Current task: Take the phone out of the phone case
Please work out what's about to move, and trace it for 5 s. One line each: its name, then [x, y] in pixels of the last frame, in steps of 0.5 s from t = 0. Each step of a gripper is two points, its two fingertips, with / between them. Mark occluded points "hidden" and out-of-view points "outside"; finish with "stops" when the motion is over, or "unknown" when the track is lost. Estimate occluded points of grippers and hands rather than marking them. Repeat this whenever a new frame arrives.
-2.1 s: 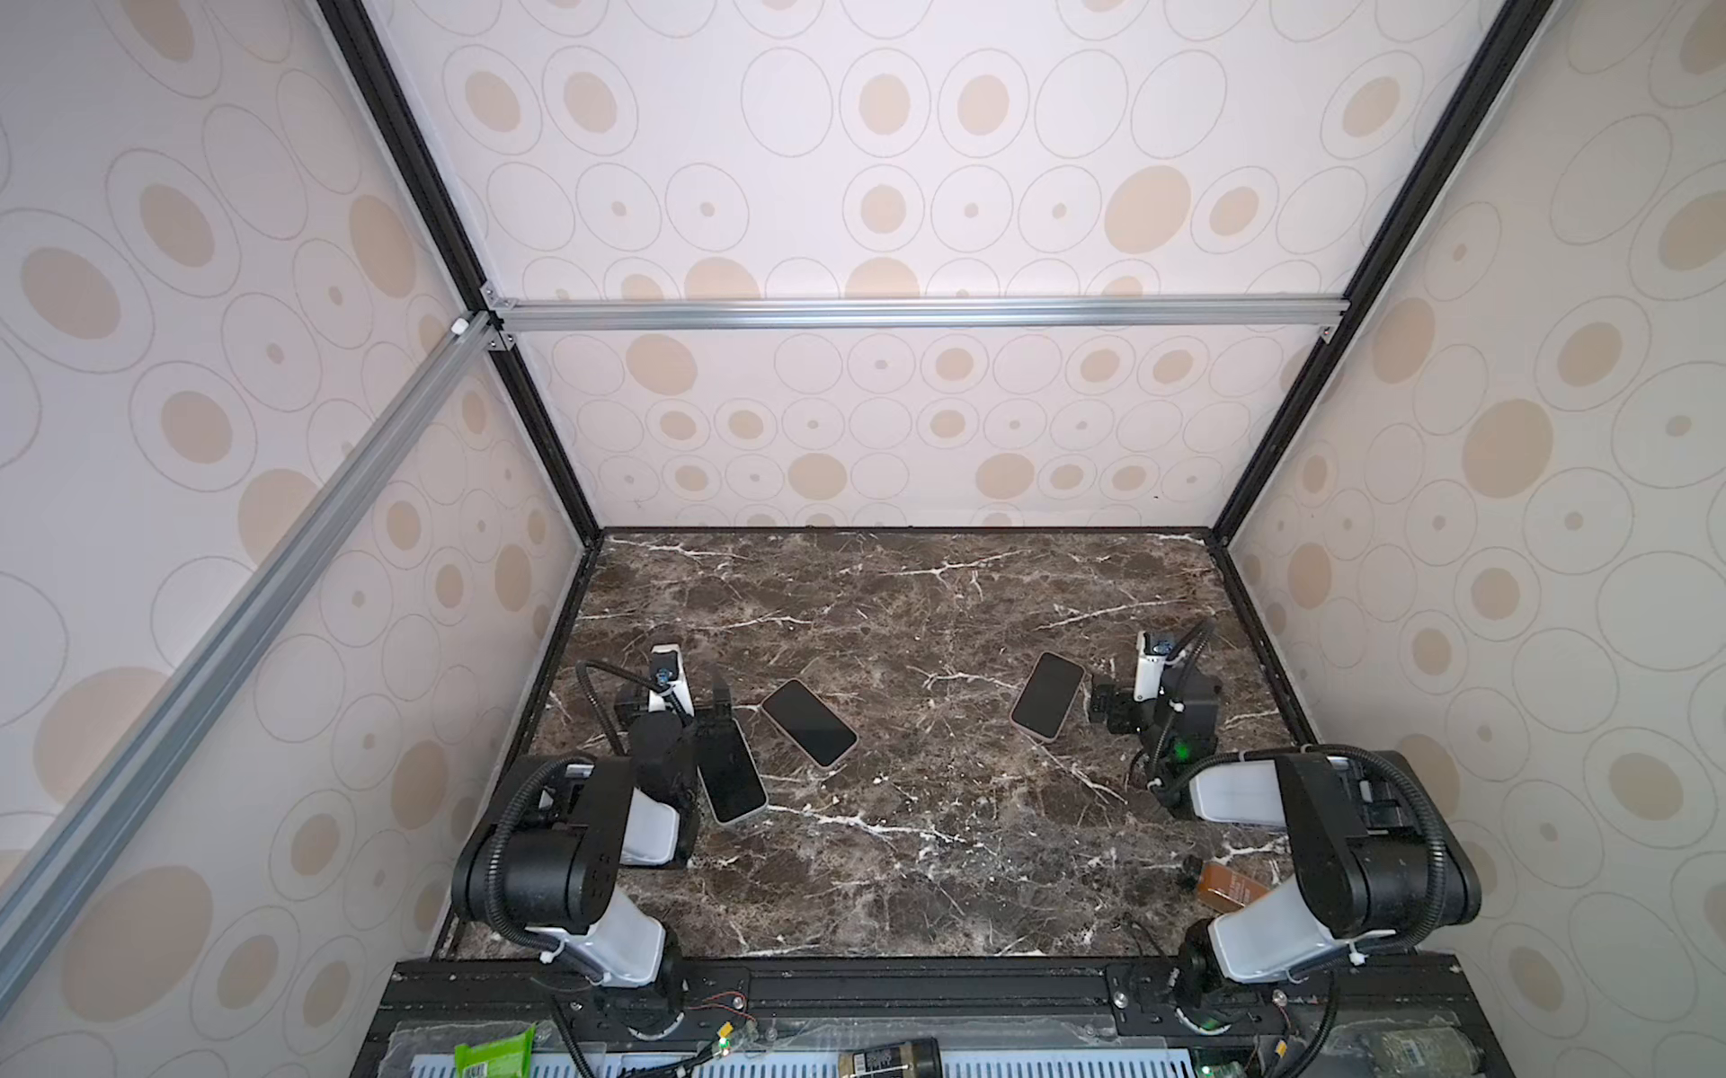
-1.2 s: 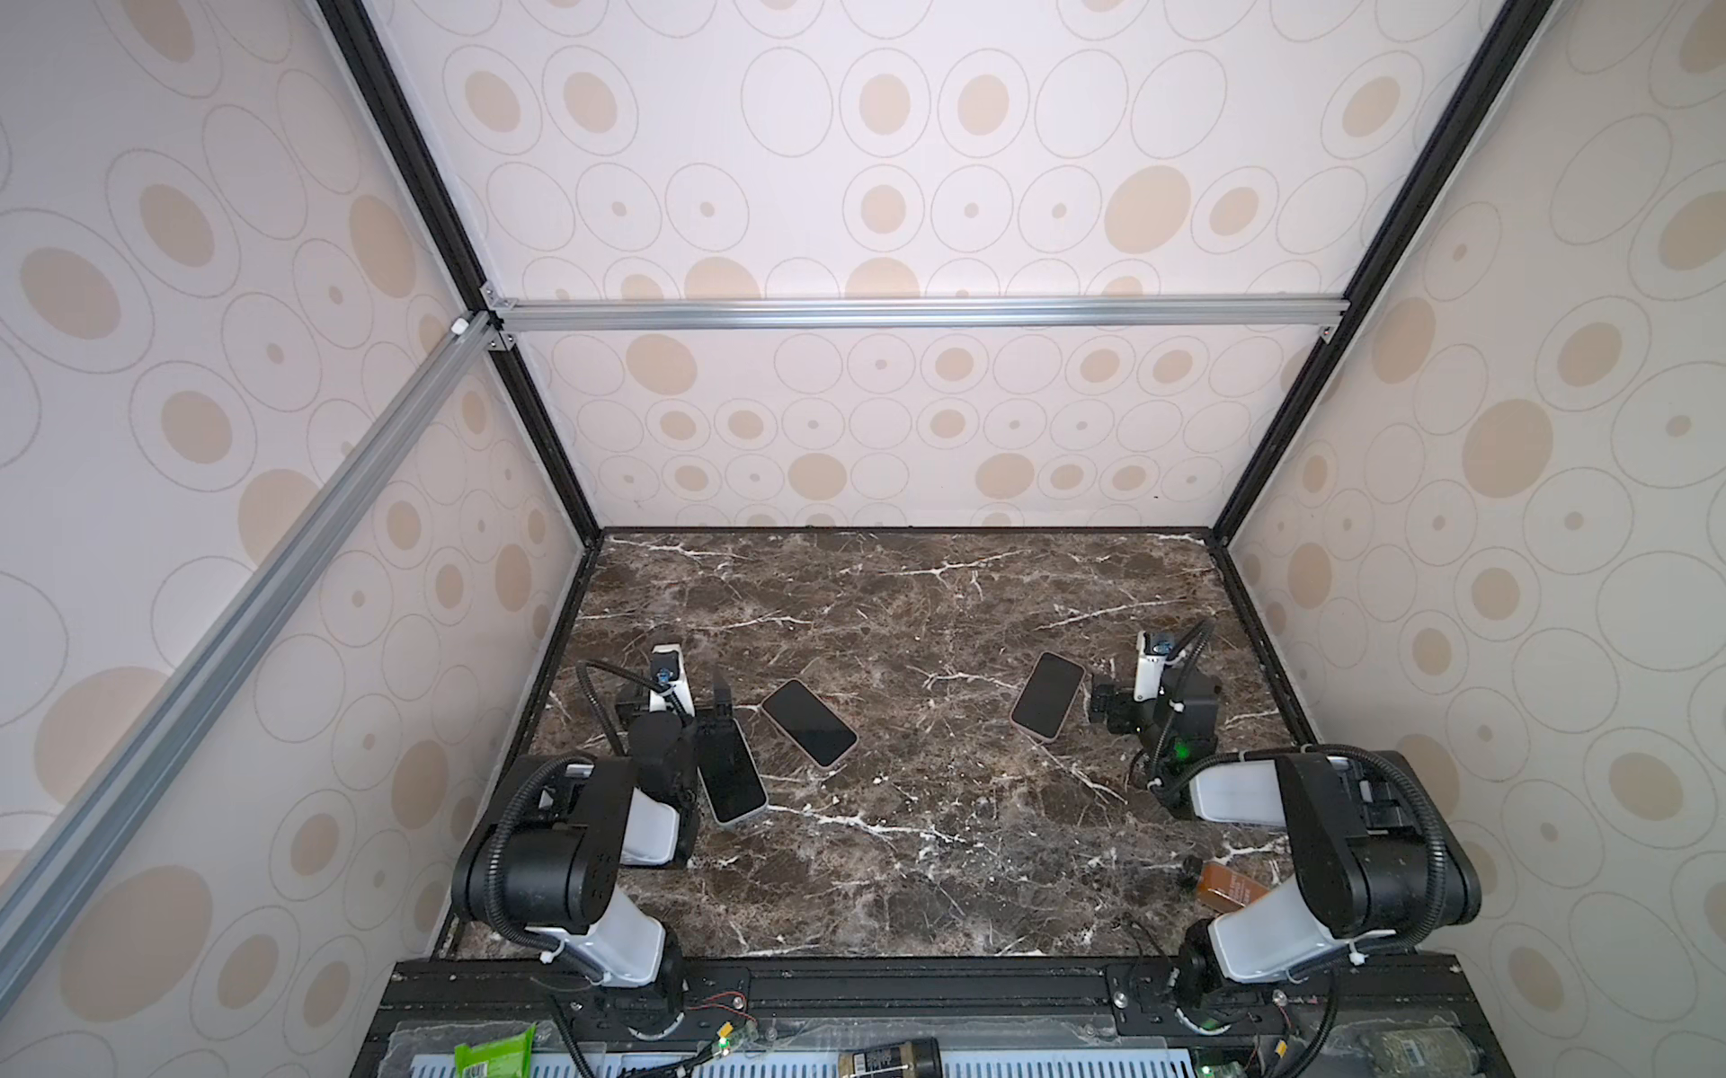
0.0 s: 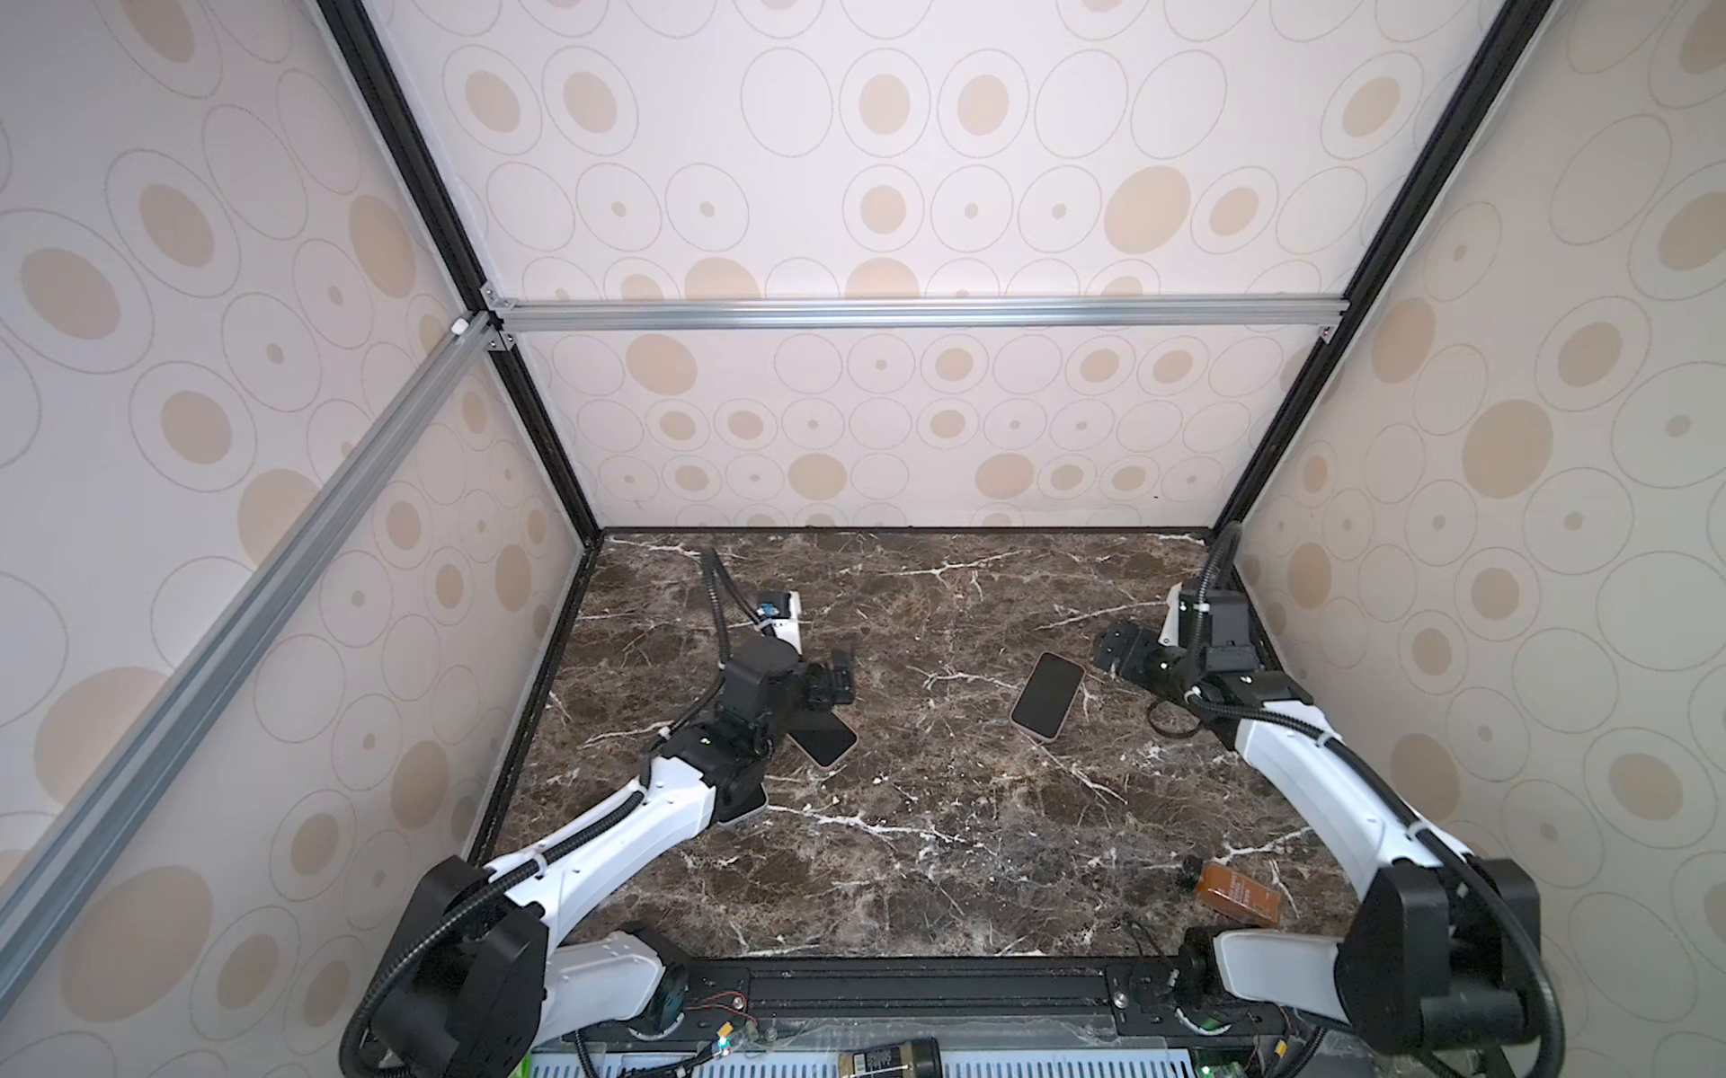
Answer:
left gripper: [755, 655]/[847, 652] [863, 676]/[929, 690] [971, 698]/[1011, 728] [982, 694]/[1016, 725] [987, 693]/[1019, 725] [994, 696]/[1024, 727] [1012, 704]/[1035, 734] [1024, 711]/[1038, 740] stops
right gripper: [1100, 639]/[1165, 660] [1064, 643]/[1134, 670] [1027, 647]/[1103, 679] [1025, 665]/[1101, 688] [1029, 668]/[1096, 688] [1037, 668]/[1090, 692] [1048, 666]/[1086, 700] [1056, 662]/[1082, 703] stops

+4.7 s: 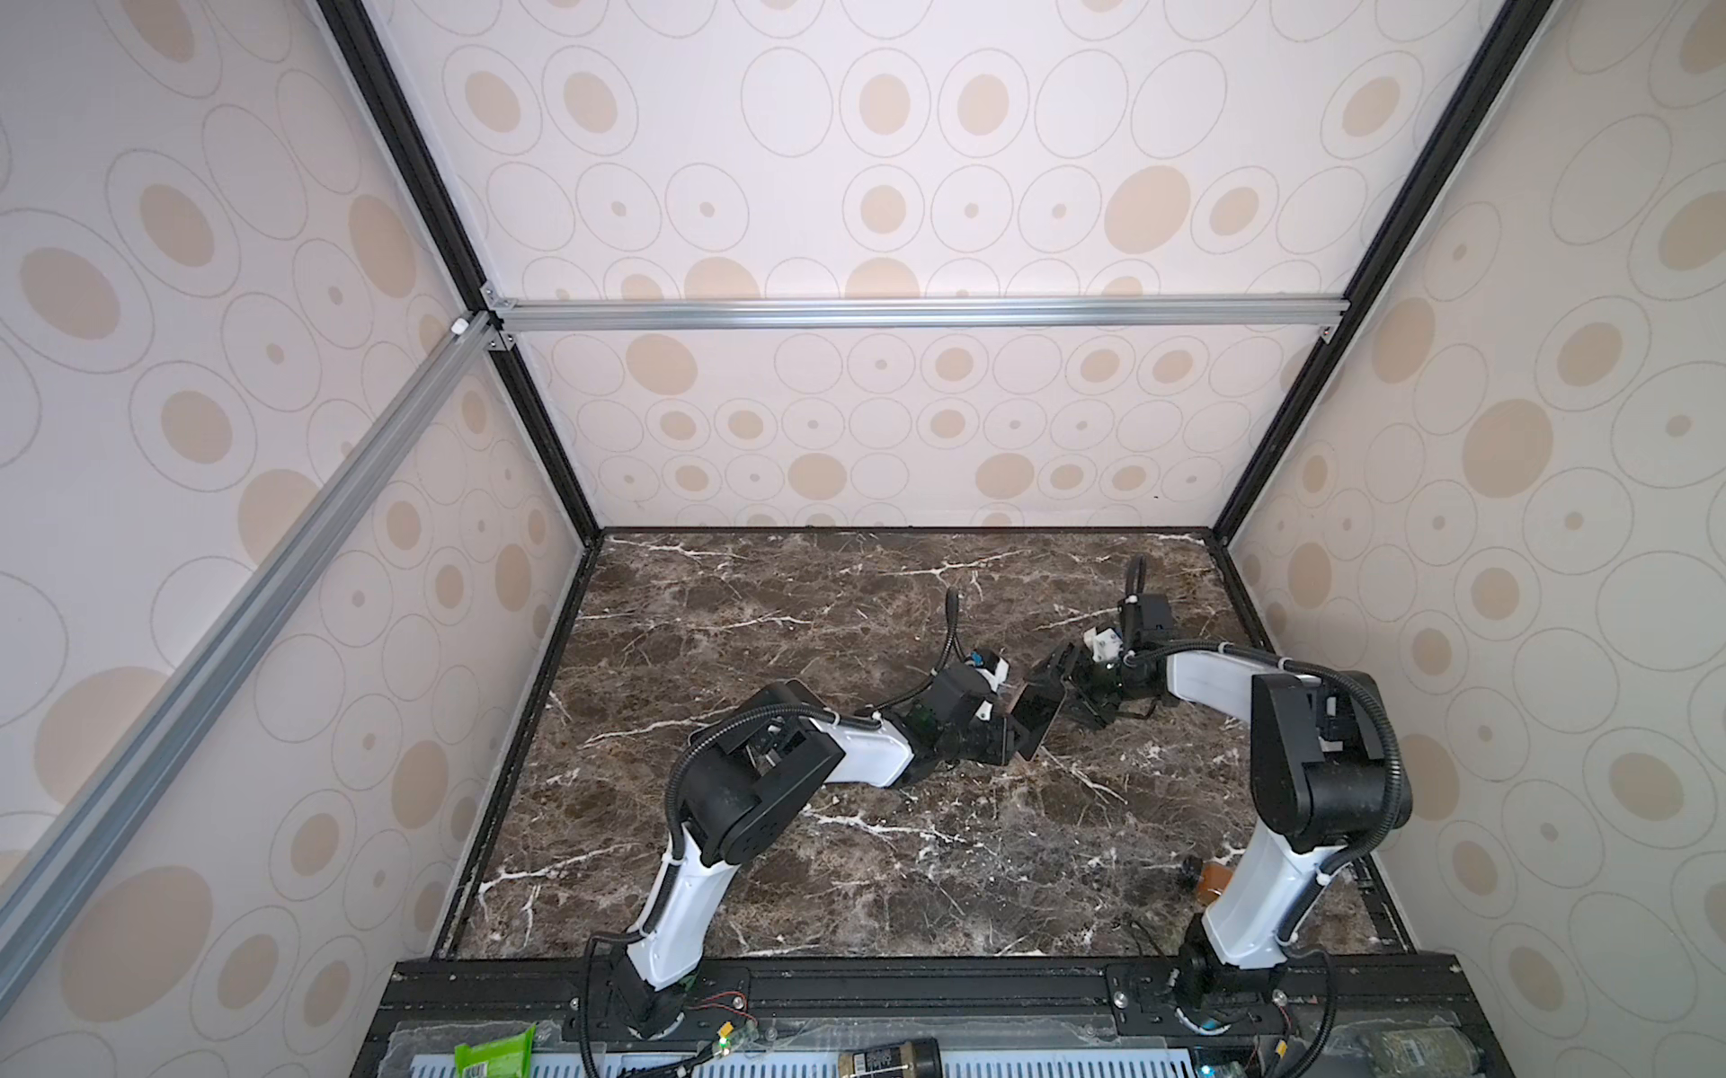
black-screened smartphone: [1041, 701] [1038, 695] [1022, 633] [1004, 606] [990, 640] [994, 680] [994, 691] [992, 695] [983, 674] [971, 646] [967, 620]
pink phone case: [1041, 701] [1038, 695] [1022, 631] [1002, 604] [989, 637] [994, 677] [994, 688] [992, 693] [983, 671] [971, 645] [967, 620]
left gripper: [1019, 725]/[1027, 738] [1014, 720]/[1025, 733] [998, 660]/[1011, 671] [969, 638]/[984, 649] [946, 661]/[962, 674] [950, 690]/[966, 708] [952, 699]/[968, 717] [952, 703]/[968, 720] [941, 682]/[956, 699] [923, 661]/[936, 675] [918, 645]/[931, 658]
right gripper: [1060, 658]/[1073, 709] [1068, 652]/[1079, 709] [1092, 590]/[1103, 628] [1112, 592]/[1081, 621] [1104, 586]/[1082, 646] [1062, 615]/[1060, 672] [1042, 631]/[1045, 680] [1030, 641]/[1033, 685] [1013, 624]/[1018, 649] [1018, 590]/[1015, 621] [1026, 576]/[1015, 616]

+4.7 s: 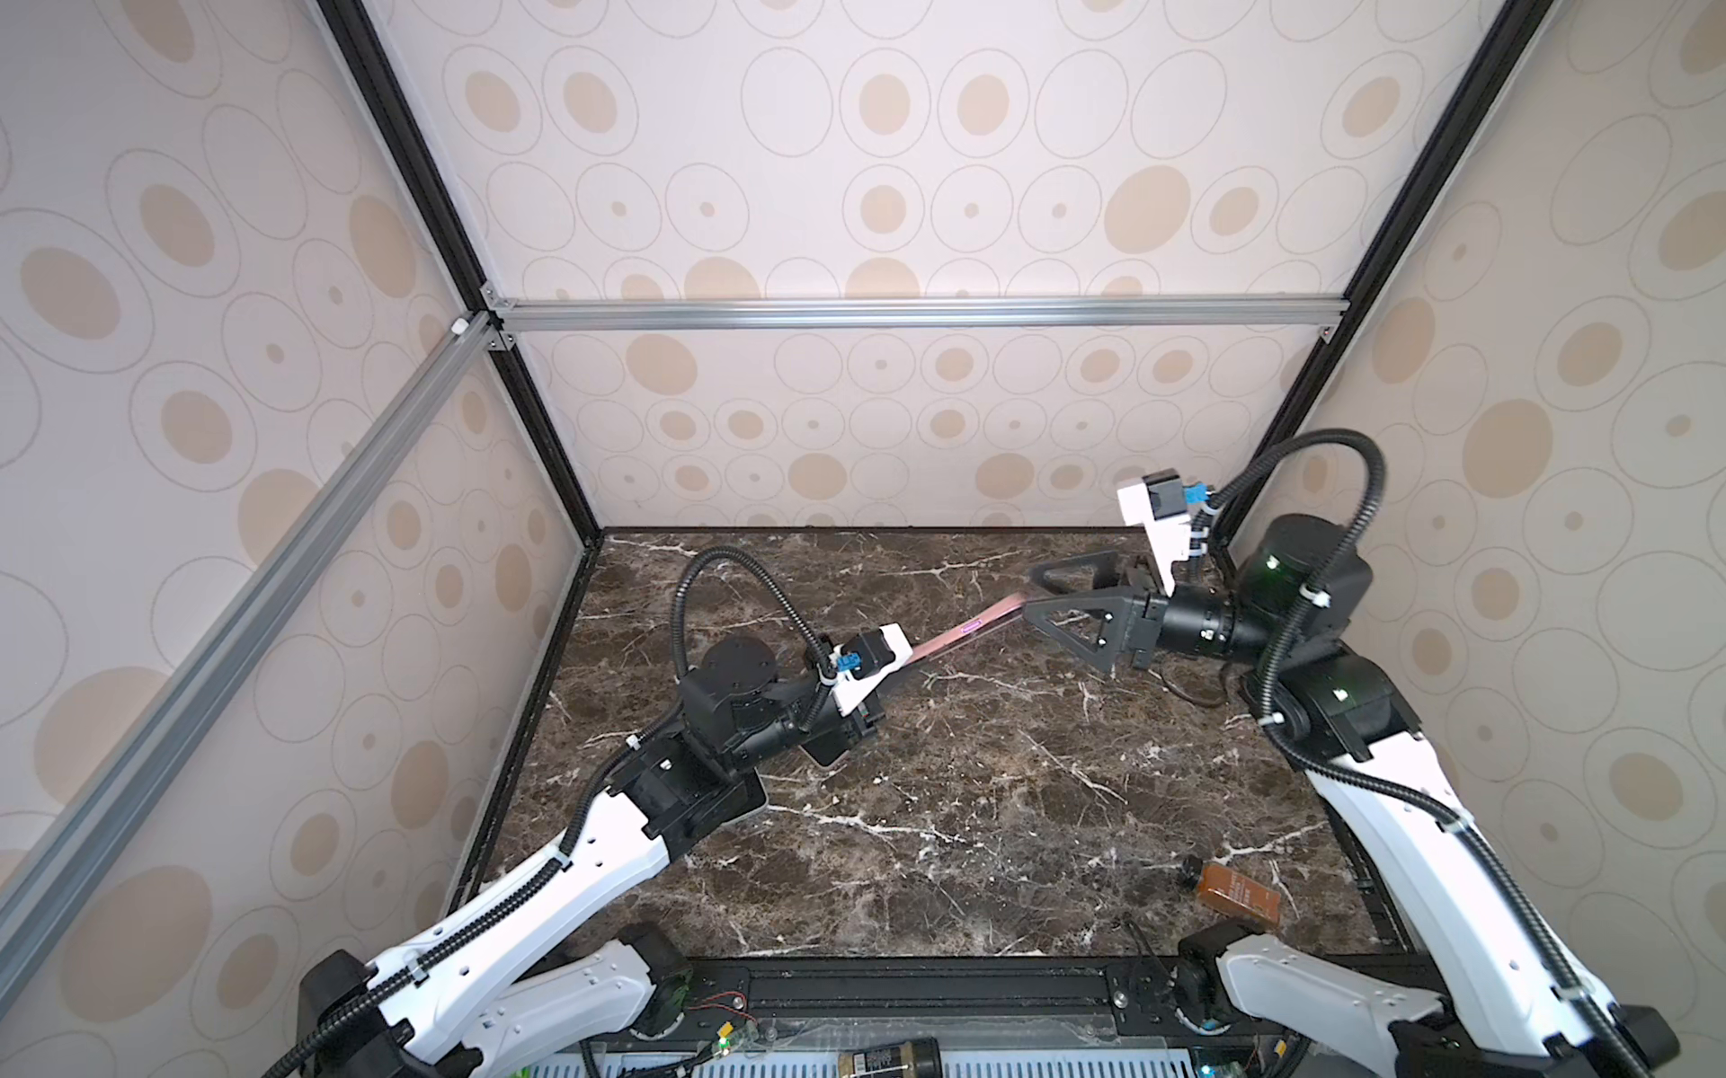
black-screened smartphone: [966, 631] [969, 610] [972, 589] [980, 582] [990, 580] [990, 589] [999, 606] [1008, 614] [1004, 622] [1001, 631] [992, 636]
pink phone case: [966, 631] [969, 610] [972, 589] [980, 582] [990, 580] [990, 589] [999, 605] [1010, 611] [1005, 620] [1001, 628] [995, 633]
left gripper: [912, 649]/[925, 663] [924, 641]/[937, 654] [937, 633]/[948, 644] [942, 631]/[955, 644] [954, 633]/[966, 647] [949, 630]/[964, 649] [913, 591]/[952, 646] [911, 579]/[966, 637] [918, 587]/[969, 639] [925, 596]/[971, 641] [930, 596]/[976, 636]
right gripper: [1030, 571]/[1022, 609] [1022, 581]/[1008, 623] [1014, 590]/[994, 637] [982, 623]/[963, 663] [982, 634]/[963, 660] [985, 640]/[969, 656] [1002, 649]/[989, 665] [1019, 650]/[1008, 664] [1019, 654]/[1007, 667] stops

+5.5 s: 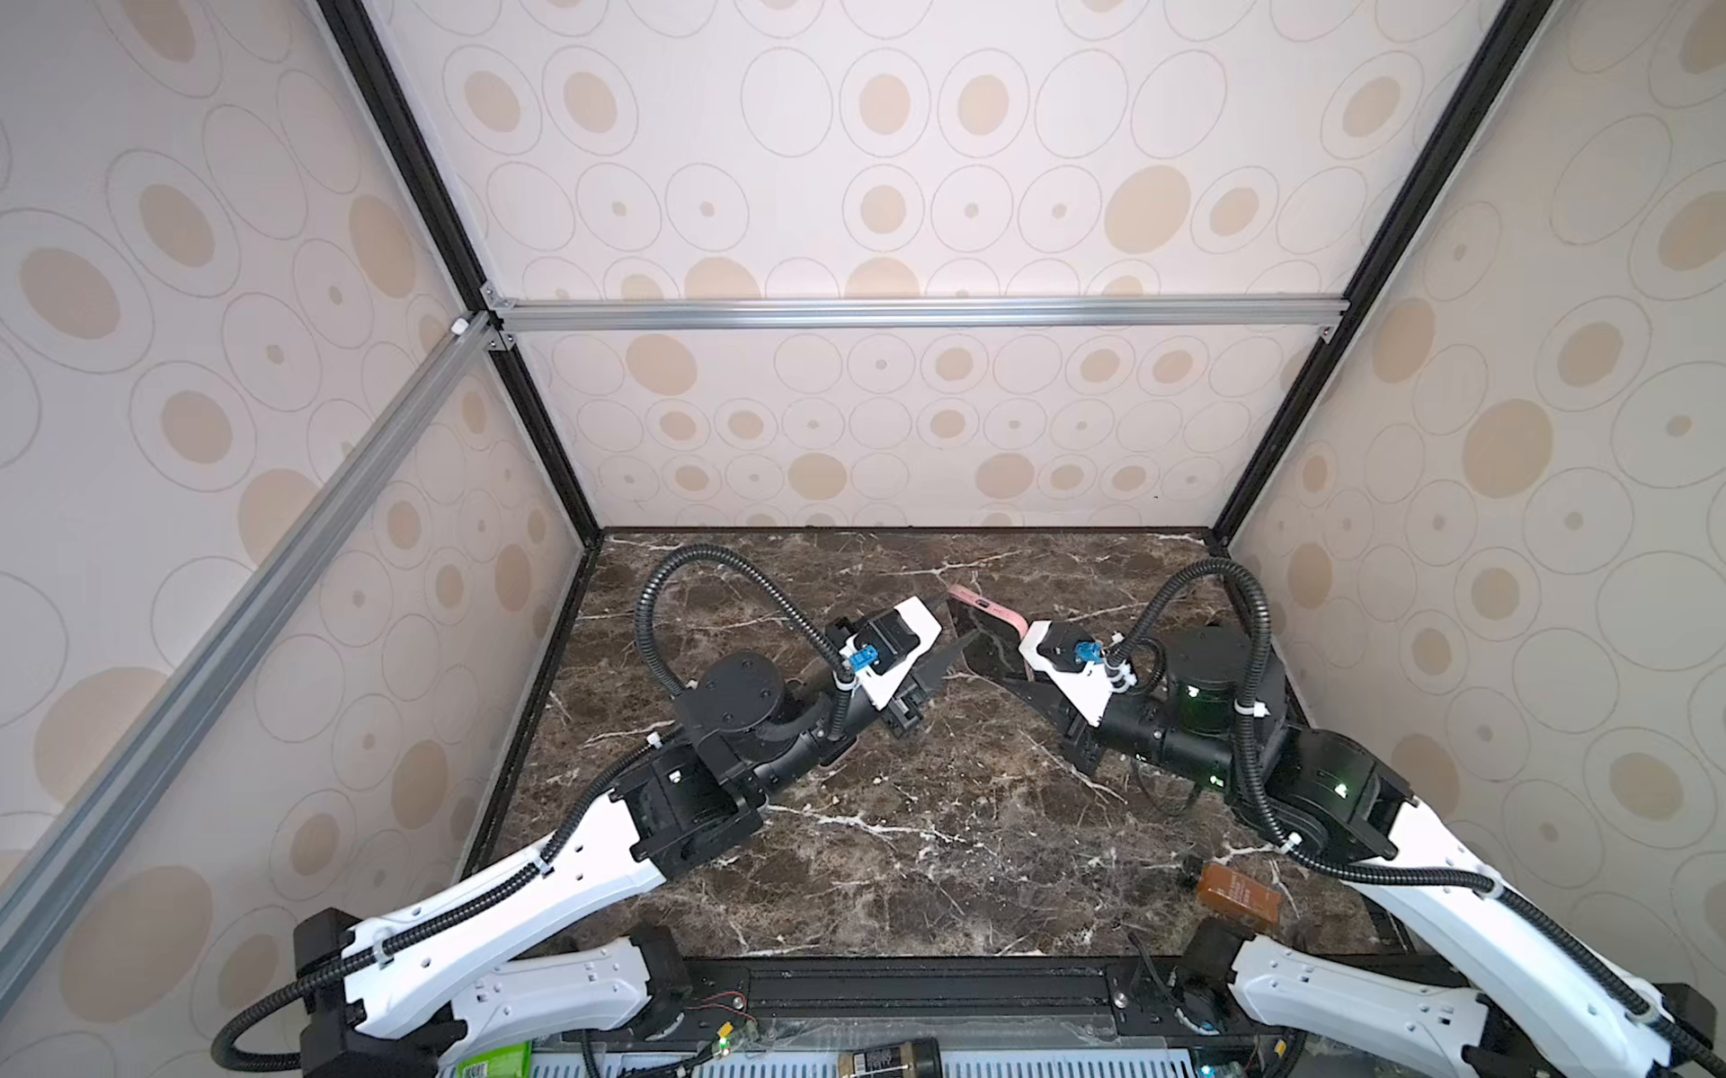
black-screened smartphone: [990, 639] [990, 639] [987, 639] [981, 642] [976, 645] [975, 655] [970, 668] [964, 677] [958, 675] [947, 669] [937, 664]
pink phone case: [992, 636] [992, 636] [989, 636] [984, 639] [979, 642] [978, 652] [973, 662] [969, 672] [962, 667] [950, 661] [939, 656]
left gripper: [936, 598]/[979, 633] [939, 602]/[979, 634] [952, 612]/[979, 636] [955, 617]/[973, 638] [954, 618]/[971, 634] [950, 625]/[966, 641] [943, 636]/[957, 656] [937, 638]/[953, 678] [934, 641]/[950, 686] [931, 646]/[947, 672] [930, 647]/[943, 665]
right gripper: [1009, 666]/[995, 679] [1008, 666]/[995, 679] [1006, 669]/[992, 682] [1000, 671]/[987, 685] [995, 677]/[982, 691] [997, 687]/[983, 703] [992, 700]/[978, 716] [988, 707]/[974, 723] [983, 707]/[971, 723] [972, 694]/[958, 712] [1007, 683]/[993, 713]

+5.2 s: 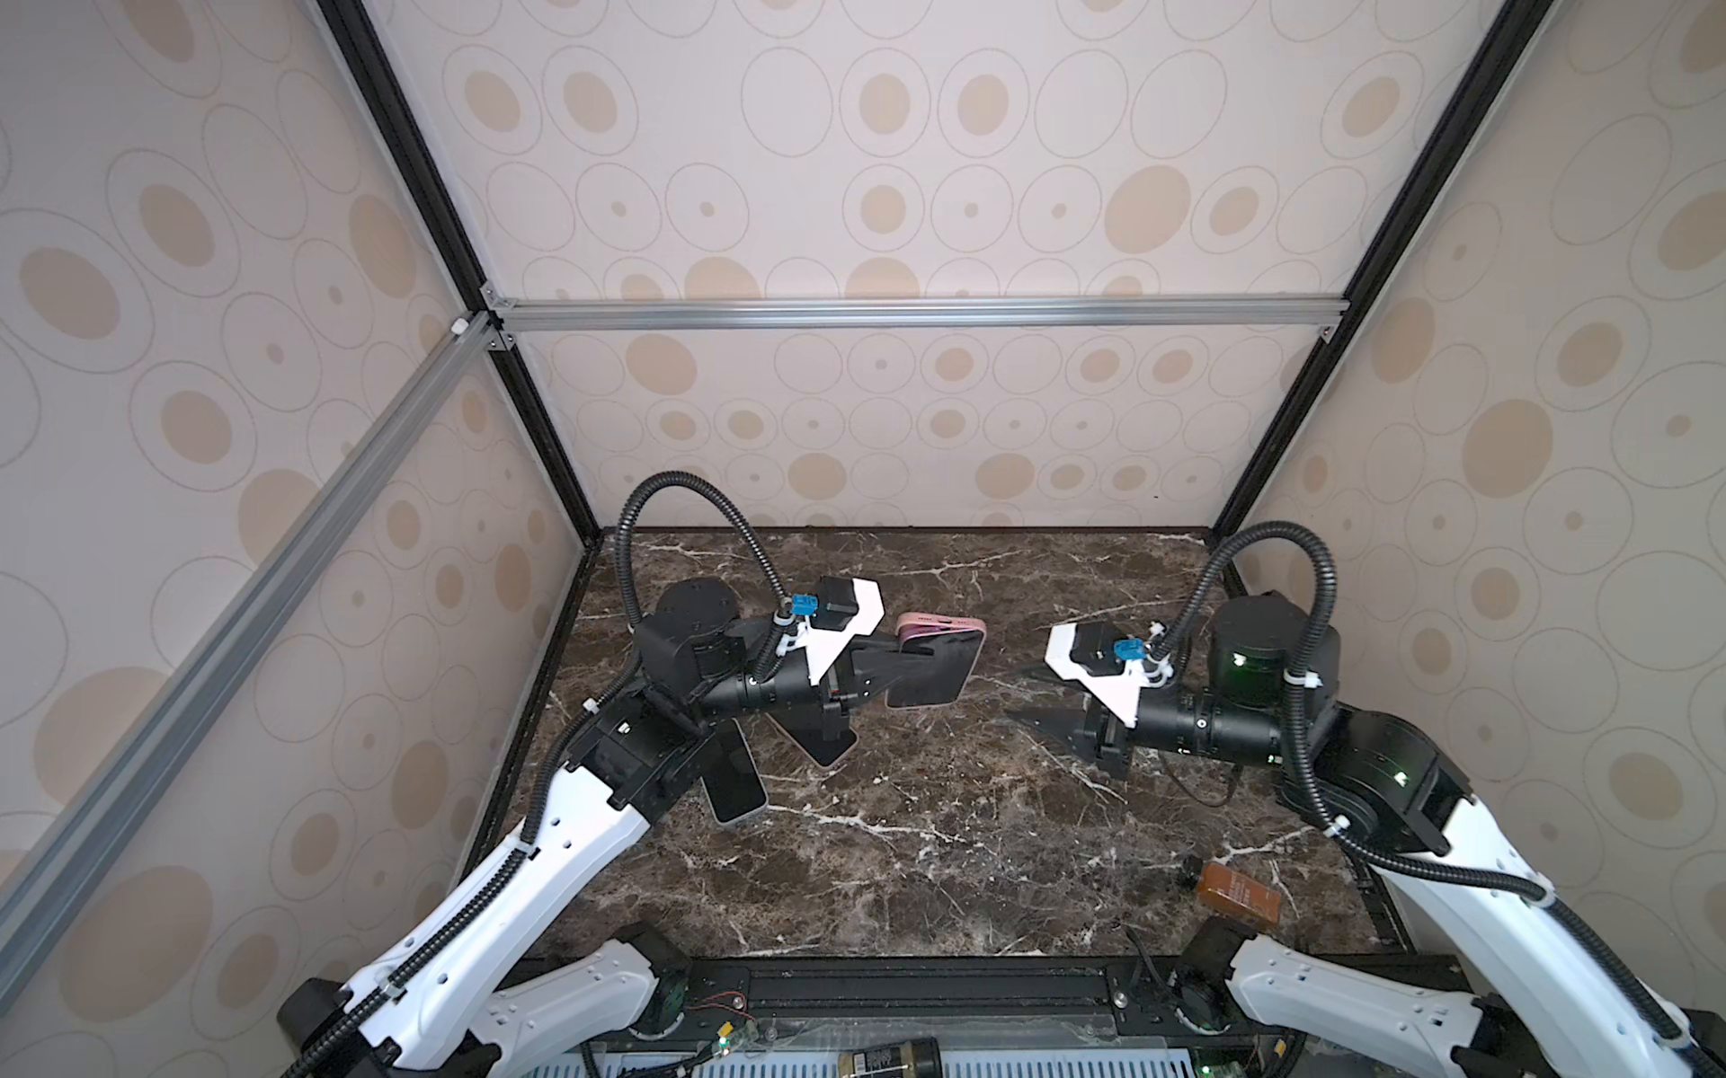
black-screened smartphone: [933, 663] [952, 681] [962, 688] [963, 689] [963, 691] [963, 692] [958, 703] [947, 713] [946, 686] [954, 689] [996, 722]
pink phone case: [936, 655] [954, 673] [964, 680] [966, 679] [966, 678] [968, 677] [988, 659] [1020, 672] [1060, 699] [1089, 709] [1122, 726]
left gripper: [930, 647]/[941, 663] [958, 669]/[969, 685] [971, 679]/[982, 695] [971, 679]/[982, 695] [971, 681]/[981, 696] [971, 684]/[979, 698] [959, 694]/[965, 711] [951, 703]/[959, 719] [940, 683]/[951, 693] [945, 678]/[958, 687] [986, 693]/[1000, 703]
right gripper: [1019, 679]/[1006, 714] [994, 637]/[984, 679] [980, 624]/[974, 664] [979, 636]/[975, 666] [978, 643]/[977, 665] [977, 646]/[979, 663] [1001, 624]/[1001, 637] [1046, 636]/[1043, 647] [1079, 672]/[1079, 685] [1110, 680]/[1110, 694] [1146, 698]/[1146, 711]

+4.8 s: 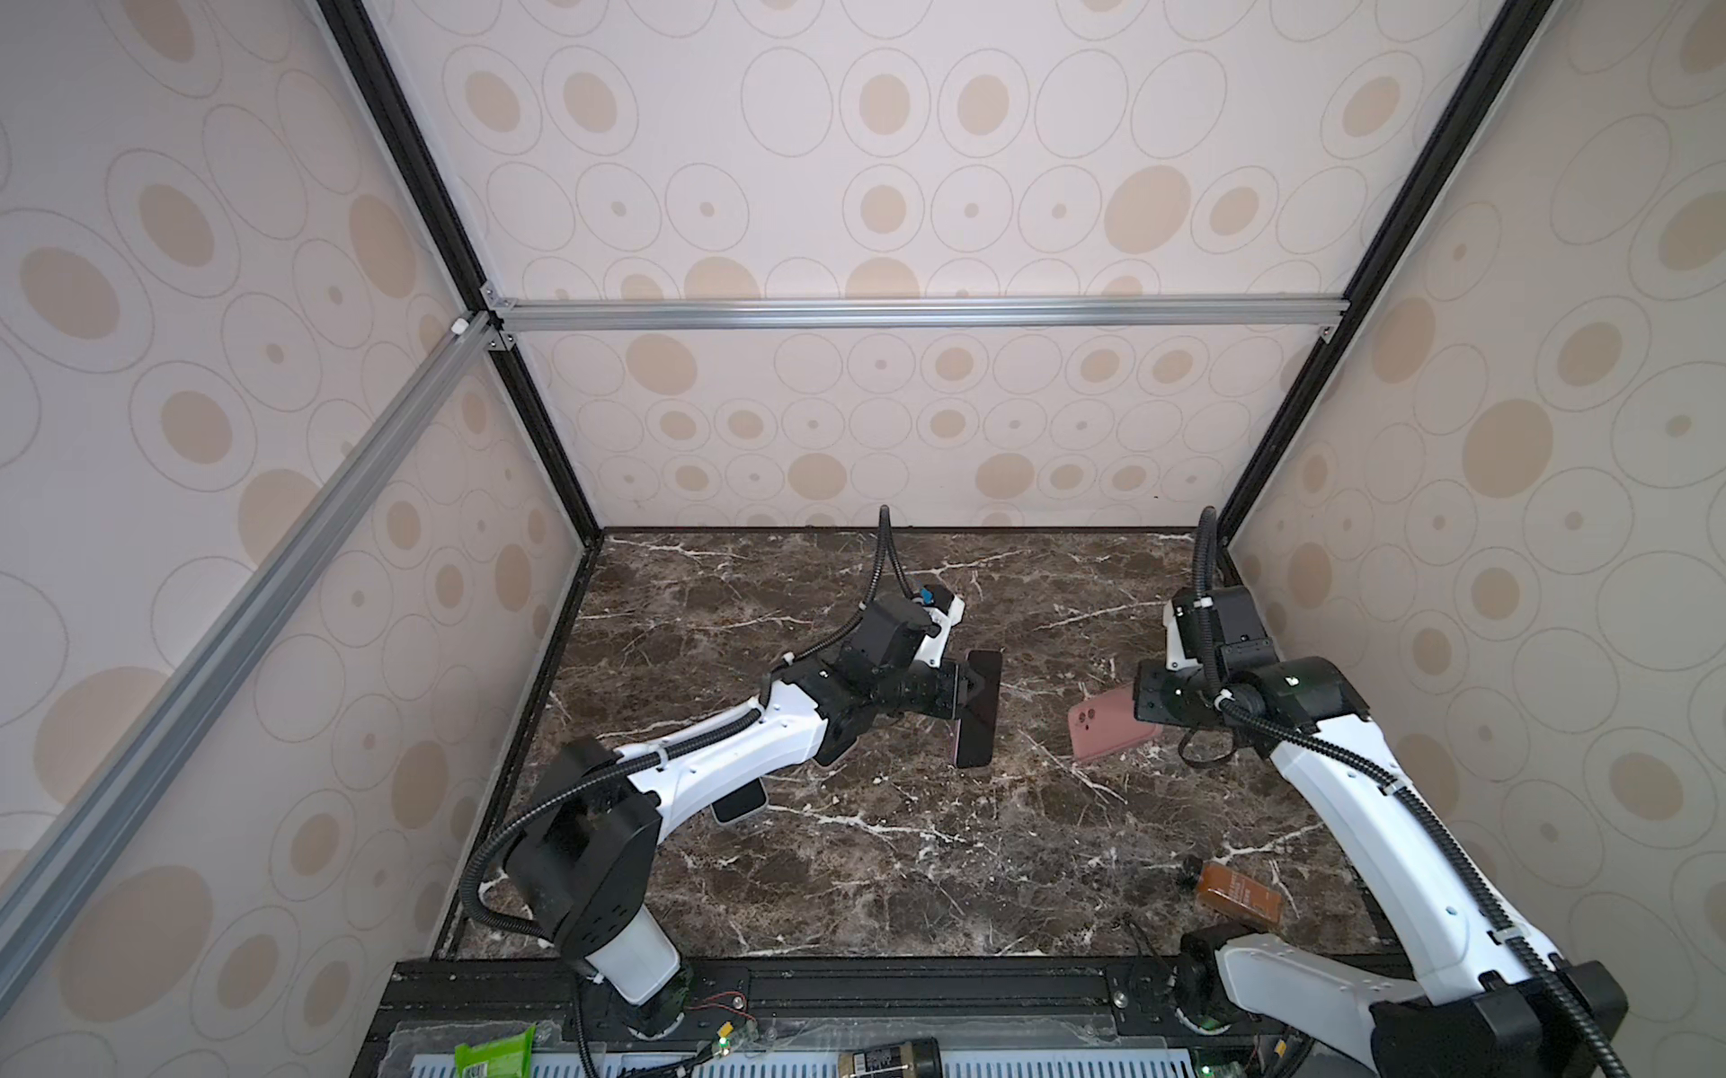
black-screened smartphone: [979, 709] [1030, 749] [1026, 770] [1023, 777] [1024, 780] [1018, 785] stops
pink phone case: [1119, 720] [1127, 738] [1114, 760] [1101, 771] [1094, 773] [1092, 774] [1091, 774] [1098, 766] [1086, 708] [1058, 649] [1038, 633]
left gripper: [968, 682]/[982, 693] [1022, 714]/[1036, 722] [1016, 735]/[1029, 745] [1011, 742]/[1022, 752] [1007, 743]/[1019, 757] [999, 738]/[1006, 766] [992, 737]/[993, 770] [977, 730]/[979, 767] [962, 684]/[969, 720] [959, 636]/[974, 663] [982, 631]/[1001, 644]
right gripper: [1141, 693]/[1141, 706] [1157, 709]/[1157, 722] [1149, 725]/[1149, 738] [1137, 736]/[1137, 750] [1129, 738]/[1129, 752] [1127, 738]/[1127, 752] [1126, 737]/[1126, 751] [1133, 732]/[1133, 746] [1132, 685]/[1128, 697] [1115, 638]/[1106, 648] [1098, 628]/[1087, 636]

